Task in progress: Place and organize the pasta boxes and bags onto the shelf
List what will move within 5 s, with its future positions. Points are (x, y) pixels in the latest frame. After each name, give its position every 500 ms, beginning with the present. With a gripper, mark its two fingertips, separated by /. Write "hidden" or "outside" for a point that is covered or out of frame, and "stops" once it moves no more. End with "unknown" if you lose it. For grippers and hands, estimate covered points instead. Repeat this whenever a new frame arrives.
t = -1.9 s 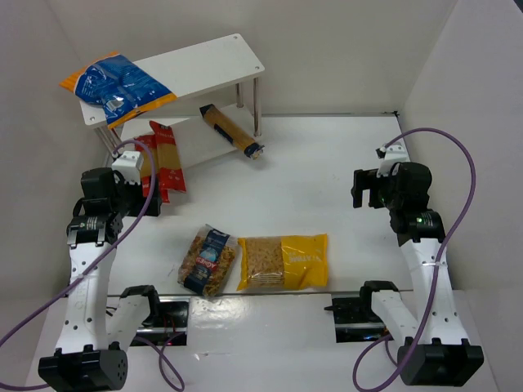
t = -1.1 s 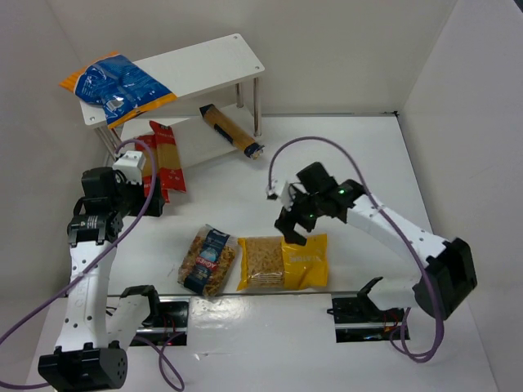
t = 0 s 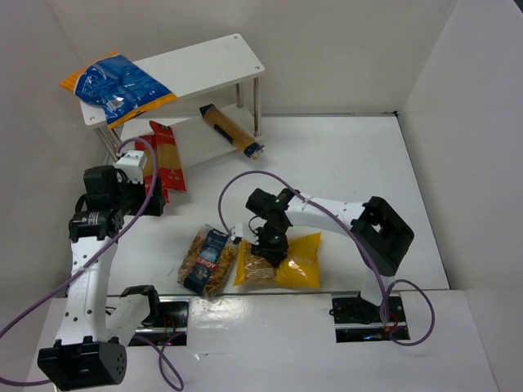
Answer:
yellow pasta bag: (278, 261) (272, 244) (272, 214) (271, 208) (265, 203) (260, 207) (261, 207) (263, 208) (260, 211) (241, 210) (238, 179)
robot's left gripper: (135, 196)/(164, 200) (134, 196)/(163, 199) (133, 195)/(163, 199) (156, 194)/(181, 204) (197, 207)/(207, 209) (216, 192)/(223, 202) (222, 195)/(231, 202) (232, 199)/(240, 206) (238, 206)/(238, 207) (228, 202)/(229, 204) (228, 168)/(229, 171)
robot's right gripper: (275, 266)/(274, 259) (269, 244)/(270, 241) (271, 206)/(272, 203) (268, 200)/(269, 197) (266, 197)/(267, 194) (259, 201)/(260, 197) (255, 200)/(256, 197) (256, 201)/(257, 198) (254, 203)/(255, 199) (254, 190)/(267, 161) (260, 203)/(271, 175)

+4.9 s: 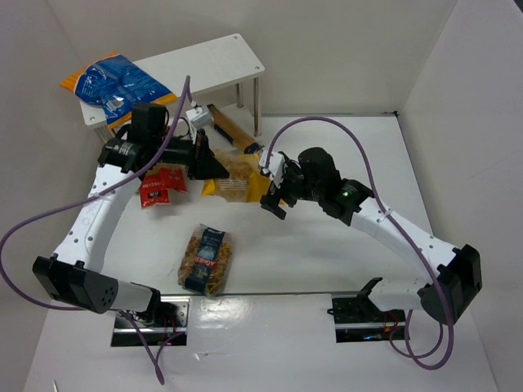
yellow pasta bag: (239, 179) (235, 177) (232, 177) (227, 182) (222, 178) (220, 184) (219, 180) (217, 166) (217, 166) (216, 170) (221, 171)
robot's left gripper: (228, 171)/(230, 174) (228, 171)/(229, 173) (225, 170)/(226, 173) (213, 170)/(214, 173) (206, 162)/(206, 165) (206, 172)/(207, 176) (206, 166)/(207, 169) (204, 149)/(204, 153) (204, 147)/(205, 151) (209, 153)/(209, 156) (207, 151)/(209, 161)
robot's right gripper: (261, 205)/(272, 177) (248, 199)/(261, 170) (248, 201)/(259, 172) (295, 160)/(299, 143) (275, 180)/(271, 175) (257, 181)/(251, 176) (255, 183)/(249, 179) (256, 181)/(249, 176) (248, 186)/(239, 180) (237, 193)/(232, 188) (234, 193)/(233, 190)

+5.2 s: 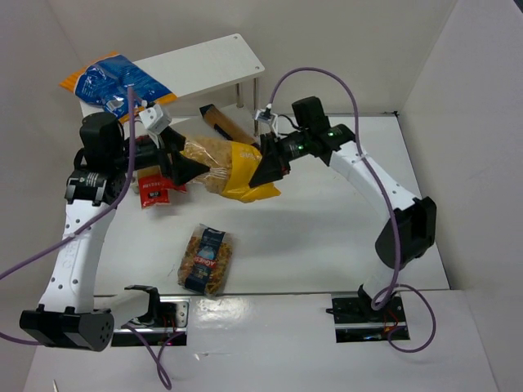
yellow pasta bag: (228, 168) (232, 179) (237, 140) (227, 94) (224, 66) (223, 69) (216, 61) (211, 55) (206, 53) (200, 55) (201, 60)
robot's left gripper: (198, 145)/(210, 167) (178, 151)/(198, 173) (157, 168)/(184, 187) (170, 193)/(192, 211) (159, 192)/(183, 209) (156, 191)/(181, 207) (152, 191)/(178, 206) stops
robot's right gripper: (248, 185)/(247, 182) (255, 184)/(253, 181) (259, 143)/(258, 139) (249, 100)/(249, 95) (241, 78)/(244, 72) (236, 81)/(240, 75) (227, 75)/(232, 69) (220, 72)/(225, 65) (213, 70)/(218, 63) (200, 71)/(215, 52) (196, 71)/(215, 45)

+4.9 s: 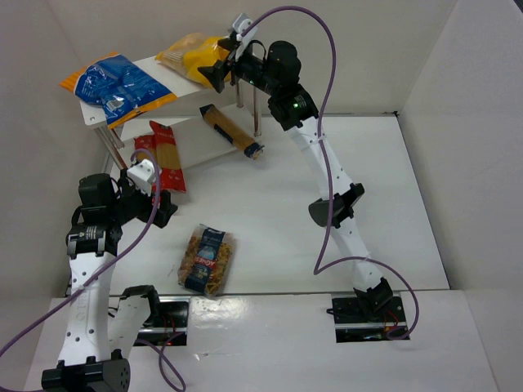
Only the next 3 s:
robot's left gripper: (151, 191)/(177, 206) (151, 191)/(176, 206) (151, 191)/(176, 206) (149, 191)/(176, 206) (141, 191)/(169, 201) stops
robot's right gripper: (196, 69)/(215, 44) (196, 70)/(217, 42) (229, 83)/(253, 54) (277, 169)/(301, 150) (316, 189)/(343, 181) (322, 194)/(348, 187) (322, 194)/(349, 186)

